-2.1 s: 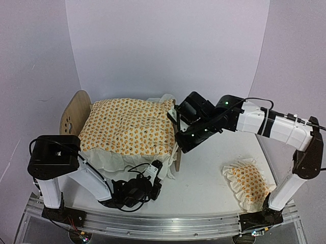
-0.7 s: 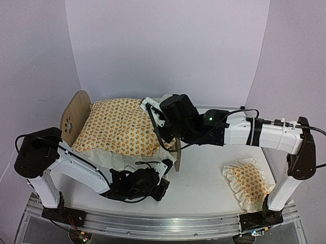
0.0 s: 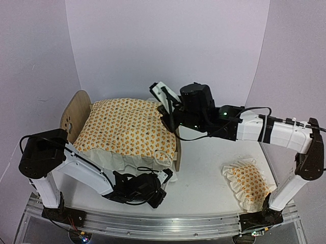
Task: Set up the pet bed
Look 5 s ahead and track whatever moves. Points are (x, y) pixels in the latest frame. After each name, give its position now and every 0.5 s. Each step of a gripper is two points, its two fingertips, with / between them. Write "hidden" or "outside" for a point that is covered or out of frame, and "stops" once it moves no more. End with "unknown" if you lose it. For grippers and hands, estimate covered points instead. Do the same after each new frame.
wooden pet bed frame: (121, 132) (121, 132) (121, 132) (121, 132) (121, 132) (121, 132) (121, 132) (121, 132) (121, 132) (121, 132) (131, 132)
large orange-patterned ruffled mattress with ties: (127, 133) (127, 133) (127, 133) (127, 133) (128, 133) (128, 134) (128, 133) (128, 133) (127, 133) (127, 134) (137, 134)
robot's left gripper: (164, 194)/(165, 194) (161, 195)/(161, 195) (160, 195)/(161, 195) (158, 190)/(158, 191) (161, 189)/(161, 189) (161, 190)/(161, 190) (158, 193)/(159, 193) (158, 196)/(159, 196) (148, 196)/(157, 204) (129, 133)/(146, 139) (103, 122)/(124, 125)
robot's right gripper: (159, 109)/(159, 109) (167, 158)/(173, 155) (168, 162)/(172, 160) (160, 153)/(160, 153) (169, 131)/(169, 131) (204, 123)/(205, 123) (195, 105)/(196, 104) (188, 104)/(188, 104) (193, 172)/(197, 172) (175, 131)/(190, 130) (180, 127)/(182, 127)

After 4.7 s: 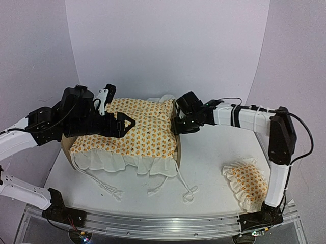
wooden pet bed frame: (121, 132) (137, 132) (166, 127) (166, 127) (166, 127) (168, 127) stops
large orange-patterned ruffled mattress with ties: (127, 134) (144, 135) (171, 130) (172, 130) (172, 130) (174, 130) stops
robot's left gripper: (116, 121)/(135, 124) (98, 118)/(118, 119) (93, 149)/(112, 149) (112, 176)/(117, 175) (115, 173)/(118, 172) (118, 171)/(119, 171) (124, 160)/(125, 160) (127, 155)/(127, 155) (125, 154)/(125, 154) (117, 153)/(117, 153) (114, 163)/(114, 163)
robot's right gripper: (173, 130)/(184, 129) (193, 128)/(195, 128) (217, 125)/(224, 124) (186, 113)/(200, 109) (160, 145)/(172, 139) (148, 153)/(159, 146) (134, 160)/(142, 156) (131, 165)/(137, 158) (127, 157)/(131, 151) (135, 162)/(135, 162) (129, 169)/(131, 157)

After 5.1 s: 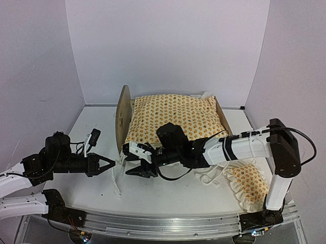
robot's left gripper: (114, 163)/(114, 163) (113, 163)/(113, 163) (108, 148)/(108, 149) (119, 115)/(119, 115) (132, 99)/(132, 100) (128, 98)/(129, 99) (129, 122)/(130, 123) (122, 103)/(122, 103) (131, 111)/(131, 112) (130, 127)/(130, 128) (126, 124)/(128, 128)
robot's right gripper: (127, 172)/(127, 160) (117, 164)/(117, 158) (127, 171)/(127, 170) (134, 171)/(135, 171) (136, 171)/(136, 170) (136, 169)/(136, 169) (135, 170)/(135, 170) (135, 170)/(135, 170) (135, 170)/(135, 170) (133, 156)/(141, 145) (125, 137)/(125, 137)

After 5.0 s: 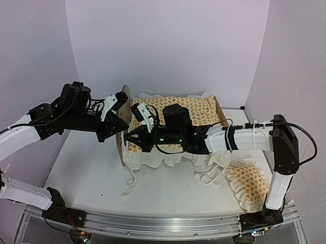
robot's left gripper: (127, 125)/(128, 127) (113, 144)/(122, 150) (125, 143)/(129, 145) (124, 141)/(124, 141) (121, 112)/(122, 112) (135, 107)/(135, 107) (127, 107)/(128, 108) (99, 122)/(110, 123) (99, 133)/(110, 132) (98, 133)/(111, 132) (108, 138)/(123, 136)
robot's right gripper: (125, 137)/(125, 137) (132, 136)/(132, 136) (131, 132)/(131, 132) (131, 133)/(131, 133) (132, 136)/(133, 136) (133, 138)/(133, 137) (128, 133)/(128, 132) (119, 121)/(119, 121) (125, 135)/(125, 134) (123, 136)/(127, 136) (129, 140)/(137, 139)

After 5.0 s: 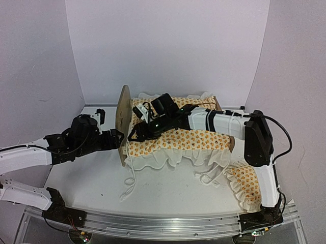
robot's left gripper: (108, 138)/(123, 136) (112, 137)/(125, 135) (100, 130)/(115, 127) (94, 129)/(107, 125) (96, 144)/(107, 140) (117, 176)/(125, 169) (123, 174)/(123, 174) (124, 184)/(125, 184) (121, 195)/(121, 195) (120, 192)/(121, 192) (111, 193)/(111, 193)
robot's right gripper: (129, 140)/(137, 139) (134, 176)/(141, 168) (126, 176)/(133, 173) (128, 165)/(133, 164) (128, 177)/(128, 177) (122, 183)/(122, 183) (129, 187)/(137, 180) (135, 186)/(146, 179) (135, 188)/(145, 180) (134, 189)/(143, 182) (140, 186)/(140, 186)

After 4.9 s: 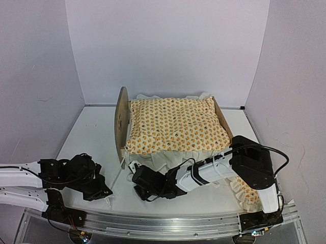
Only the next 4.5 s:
wooden pet bed frame: (169, 129) (169, 129) (169, 129) (171, 132) (174, 136) (177, 140) (177, 137) (168, 131) (164, 129) (164, 131)
large orange-patterned ruffled mattress with ties: (175, 132) (175, 132) (175, 132) (178, 135) (181, 139) (184, 142) (183, 140) (175, 134) (170, 133) (170, 134)
robot's left gripper: (111, 194)/(112, 194) (108, 195)/(109, 195) (117, 191)/(117, 191) (121, 166)/(121, 167) (119, 163)/(119, 163) (128, 161)/(129, 161) (137, 160)/(138, 160) (115, 141)/(116, 141) (109, 165)/(109, 165) (108, 169)/(108, 169)
robot's right gripper: (139, 186)/(141, 185) (131, 168)/(131, 168) (121, 135)/(122, 135) (114, 85)/(114, 85) (111, 96)/(111, 96) (117, 103)/(117, 103) (127, 100)/(127, 100) (130, 97)/(130, 97) (110, 106)/(111, 106) (94, 144)/(95, 144)

